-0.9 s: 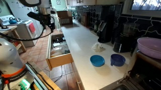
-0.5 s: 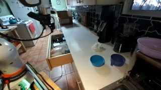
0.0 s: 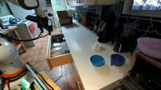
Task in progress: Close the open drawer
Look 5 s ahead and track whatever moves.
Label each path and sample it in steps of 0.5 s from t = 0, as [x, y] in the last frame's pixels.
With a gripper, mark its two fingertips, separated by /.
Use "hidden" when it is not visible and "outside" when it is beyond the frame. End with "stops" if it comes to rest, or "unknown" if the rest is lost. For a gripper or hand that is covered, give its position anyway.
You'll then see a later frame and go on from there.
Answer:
wooden kitchen drawer: [59, 50] [59, 50] [59, 50] [59, 50] [59, 50] [59, 50] [59, 50] [60, 50] [60, 50] [64, 50] [69, 49]
gripper: [50, 35]/[43, 33] [43, 37]/[35, 36] [37, 39]/[29, 39] [38, 39]/[29, 38] [37, 40]/[29, 40] [38, 47]/[33, 47] [41, 49]/[40, 49] [45, 50]/[45, 50] [47, 49]/[47, 49] [50, 49]/[50, 49] [57, 47]/[57, 47]

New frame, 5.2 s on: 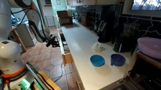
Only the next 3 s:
wooden kitchen drawer: [71, 49] [74, 48] [76, 48] [77, 48] stops
gripper: [60, 47]/[60, 47] [64, 47]/[64, 47] [65, 46]/[65, 46] [66, 46]/[66, 46] [62, 46]/[62, 46] [55, 40]/[55, 40] [50, 29]/[46, 29]

